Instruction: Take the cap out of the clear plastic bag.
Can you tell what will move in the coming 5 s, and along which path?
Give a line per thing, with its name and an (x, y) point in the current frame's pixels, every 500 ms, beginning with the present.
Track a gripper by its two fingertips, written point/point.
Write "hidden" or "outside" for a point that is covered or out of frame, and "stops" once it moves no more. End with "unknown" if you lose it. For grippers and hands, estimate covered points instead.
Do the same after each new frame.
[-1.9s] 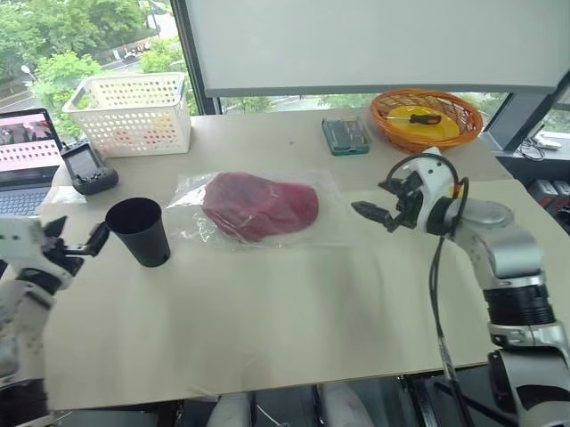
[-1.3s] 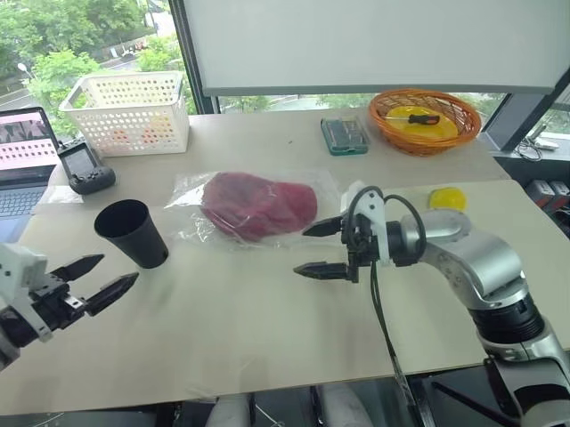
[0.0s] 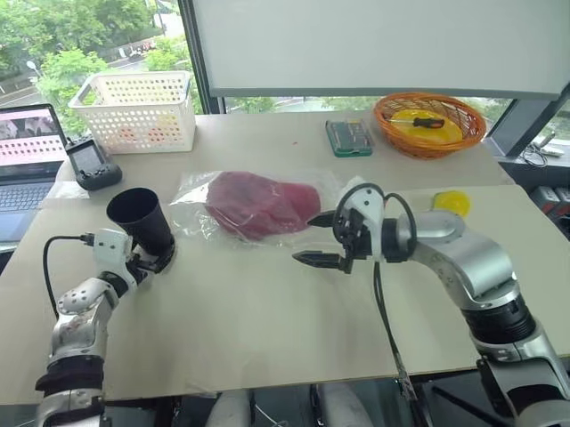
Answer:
black plastic cup: (142, 222) (142, 221) (132, 215) (116, 195) (119, 177) (124, 176) (126, 179) (131, 180) (131, 181) (122, 184) (116, 187)
red baseball cap: (262, 205) (261, 206) (261, 206) (263, 205) (265, 204) (266, 204) (266, 204) (264, 204) (263, 204) (255, 205) (249, 206)
clear plastic bag: (262, 208) (261, 208) (261, 208) (262, 208) (265, 207) (265, 206) (265, 206) (264, 207) (262, 207) (254, 208) (246, 209)
left gripper: (136, 237)/(173, 238) (139, 236)/(174, 238) (131, 231)/(166, 234) (116, 213)/(153, 216) (118, 196)/(153, 198) (118, 191)/(156, 194) (118, 192)/(158, 194) (128, 199)/(166, 202) (134, 205)/(172, 215) (161, 224)/(190, 247) (173, 231)/(199, 257)
right gripper: (292, 255)/(306, 222) (291, 260)/(305, 228) (289, 264)/(302, 231) (289, 265)/(305, 232) (291, 264)/(308, 233) (292, 263)/(310, 232) (291, 260)/(310, 230) (291, 254)/(309, 225) (299, 250)/(317, 221) (308, 238)/(319, 210) (304, 230)/(305, 203)

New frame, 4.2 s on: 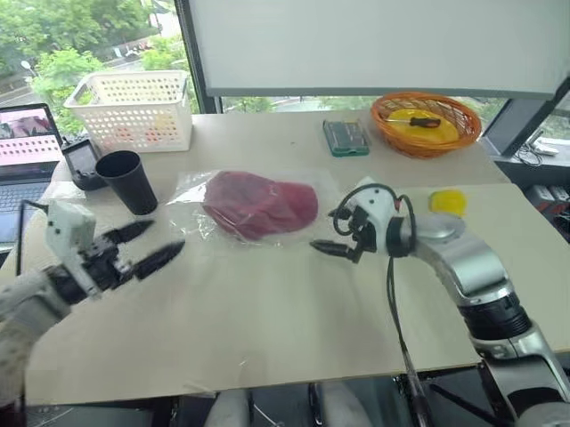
black plastic cup: (126, 182) (120, 185) (113, 188) (110, 189) (110, 189) (109, 189) (104, 191) (101, 191) stops
red baseball cap: (259, 205) (253, 205) (247, 206) (244, 206) (243, 206) (242, 206) (238, 206) (234, 206) (230, 205) (226, 205) (221, 203)
clear plastic bag: (258, 208) (251, 209) (243, 209) (240, 209) (240, 209) (239, 209) (234, 211) (231, 211) (227, 211) (224, 211) (218, 210)
left gripper: (154, 221)/(185, 241) (166, 227)/(194, 251) (178, 233)/(202, 262) (180, 232)/(205, 259) (182, 230)/(207, 257) (183, 229)/(209, 254) stops
right gripper: (310, 243)/(328, 214) (306, 235)/(313, 207) (303, 227)/(299, 200) (291, 230)/(288, 201) (286, 232)/(285, 203) (280, 234)/(283, 206) (272, 237)/(282, 211) (285, 214)/(294, 193) (286, 213)/(293, 201) (288, 211)/(292, 208) (278, 214)/(281, 211)

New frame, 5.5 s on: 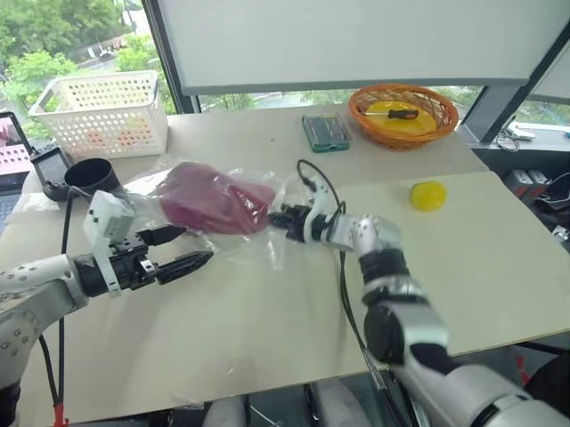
black plastic cup: (98, 189) (79, 197) (60, 215) (61, 214) (73, 201) stops
red baseball cap: (216, 200) (206, 212) (202, 217) (203, 220) (208, 219) (205, 219) (202, 219) (200, 217) (201, 220) (195, 218) (190, 215)
clear plastic bag: (212, 208) (201, 223) (197, 230) (200, 234) (206, 233) (203, 234) (198, 234) (196, 230) (200, 234) (194, 232) (188, 230)
left gripper: (186, 229)/(214, 253) (184, 229)/(211, 253) (184, 229)/(210, 253) (187, 229)/(214, 254) (167, 249)/(196, 274) (155, 260)/(187, 285) (159, 256)/(192, 281) (161, 253)/(195, 277) (168, 252)/(200, 274) stops
right gripper: (266, 218)/(270, 214) (236, 243)/(239, 239) (214, 255)/(216, 250) (253, 276)/(270, 262) (274, 255)/(282, 222) (263, 240)/(260, 204) (245, 249)/(235, 220) (259, 262)/(249, 234) (294, 262)/(282, 232) (259, 256)/(250, 228) (231, 250)/(224, 223)

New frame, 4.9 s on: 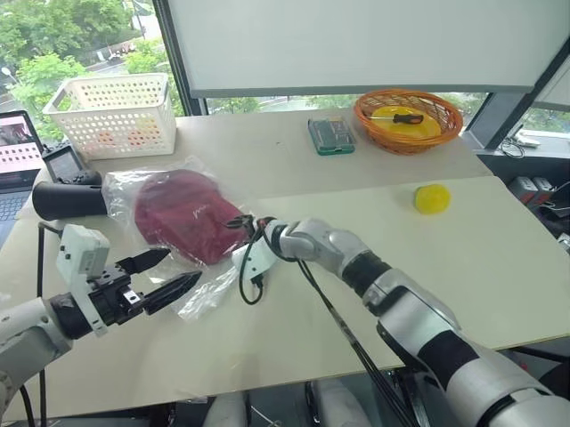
red baseball cap: (191, 216) (191, 209) (193, 202) (294, 165) (256, 197) (256, 187) stops
clear plastic bag: (189, 230) (188, 223) (187, 215) (289, 175) (256, 204) (253, 196) (250, 200) (251, 199) (252, 195) (244, 199) (236, 203)
left gripper: (170, 250)/(201, 272) (172, 249)/(203, 271) (174, 247)/(205, 270) (183, 240)/(211, 262) (190, 238)/(217, 260) (186, 241)/(215, 262) (185, 243)/(213, 264) (187, 247)/(215, 269) (192, 249)/(220, 272) (205, 255)/(232, 269) (217, 260)/(244, 265)
right gripper: (232, 252)/(224, 225) (232, 237)/(229, 219) (234, 221)/(235, 214) (321, 192)/(324, 187) (268, 226)/(271, 220) (261, 221)/(265, 215) (270, 253)/(280, 227) (282, 259)/(290, 232) (289, 234)/(292, 228) (265, 227)/(269, 221) (242, 220)/(247, 215)

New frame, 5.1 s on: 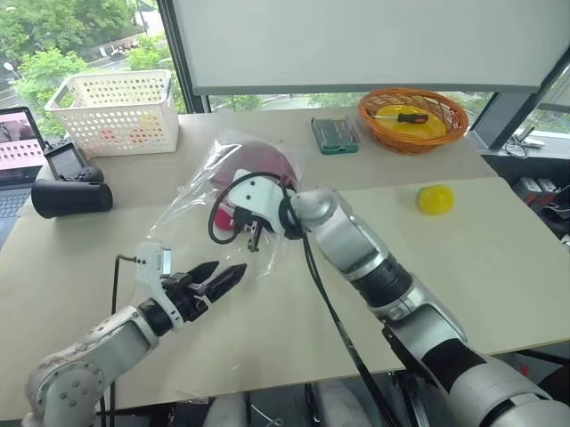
black plastic cup: (71, 198) (76, 196) (82, 193) (80, 194) (80, 194) (82, 194) (84, 196) (81, 197) (81, 195) (87, 191) (85, 191)
red baseball cap: (255, 187) (257, 186) (261, 185) (261, 185) (260, 185) (260, 185) (258, 186) (253, 193) (245, 206) (234, 205) (213, 223)
clear plastic bag: (234, 204) (237, 202) (241, 200) (241, 200) (241, 199) (243, 198) (243, 197) (241, 198) (237, 200) (238, 193) (230, 185)
left gripper: (219, 262)/(247, 264) (230, 240)/(243, 243) (236, 218)/(249, 229) (240, 222)/(248, 237) (241, 228)/(247, 246) (245, 224)/(253, 240) (245, 212)/(255, 223) (245, 219)/(250, 225) (240, 229)/(245, 235) (231, 227)/(235, 232) (206, 246)/(211, 251)
right gripper: (238, 219)/(242, 213) (240, 219)/(245, 214) (243, 220)/(248, 214) (248, 221)/(252, 215) (246, 218)/(251, 212) (246, 212)/(250, 207) stops

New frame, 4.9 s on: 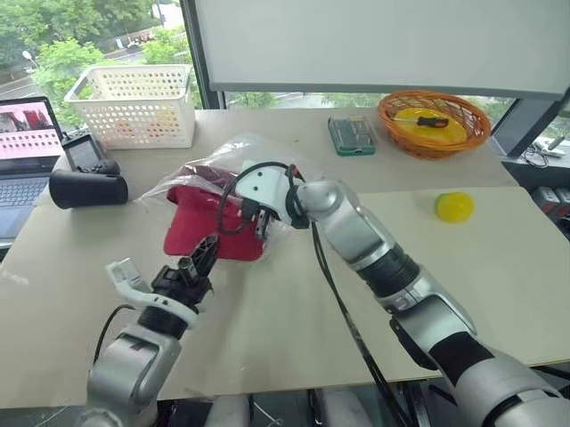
black plastic cup: (87, 189) (74, 195) (64, 199) (64, 199) hidden (69, 195) (75, 194) (73, 197) stops
red baseball cap: (217, 213) (194, 259) (212, 324) (215, 342) (80, 135) (134, 154) (183, 153) (217, 190) (218, 198) stops
clear plastic bag: (232, 189) (224, 169) (230, 176) (242, 179) (246, 184) (249, 185) (265, 187) (269, 195) stops
left gripper: (214, 235)/(218, 239) (177, 291)/(182, 296) (187, 366)/(191, 372) (180, 389)/(184, 394) (44, 207)/(49, 213) (133, 177)/(137, 181) (175, 177)/(179, 181) (211, 214)/(215, 229) (219, 222)/(222, 251) (185, 251)/(202, 264) (130, 286)/(167, 278)
right gripper: (244, 207)/(248, 202) (254, 212)/(258, 206) (256, 216)/(260, 211) (256, 217)/(260, 212) (254, 218)/(258, 213) (259, 226)/(264, 221) (274, 242)/(279, 237) (275, 257)/(282, 246) (279, 270)/(289, 247) (316, 254)/(333, 234) (362, 218)/(390, 210)

